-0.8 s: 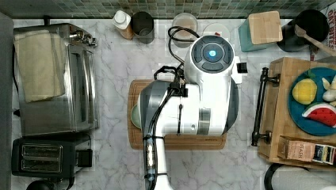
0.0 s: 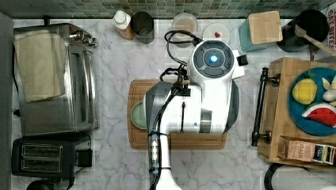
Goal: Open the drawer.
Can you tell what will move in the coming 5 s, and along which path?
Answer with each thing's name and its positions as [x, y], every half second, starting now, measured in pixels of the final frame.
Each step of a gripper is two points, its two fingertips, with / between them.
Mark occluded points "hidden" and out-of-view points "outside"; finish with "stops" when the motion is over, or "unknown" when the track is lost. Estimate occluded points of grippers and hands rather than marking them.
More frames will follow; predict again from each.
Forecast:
wooden drawer with black handle: [303, 112] [303, 112] [303, 112] [303, 112] [303, 112] [303, 112] [303, 112] [303, 112] [301, 111] [292, 110] [276, 108]
gripper: [214, 87]/[190, 74] [233, 75]/[209, 69] [259, 92]/[235, 86] [267, 96]/[243, 91] [269, 94]/[245, 91] [270, 98]/[247, 94] [268, 102]/[245, 96] [264, 110]/[243, 104] [262, 112]/[242, 106] [254, 111]/[234, 102] [237, 106]/[217, 99]

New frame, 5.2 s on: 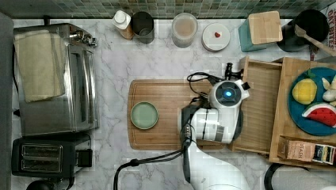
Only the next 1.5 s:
wooden drawer with black handle: [268, 107] [252, 104] [249, 104] [249, 104]
gripper: [227, 105]/[207, 99] [210, 102]/[189, 96] [208, 102]/[190, 92] [208, 102]/[190, 92]

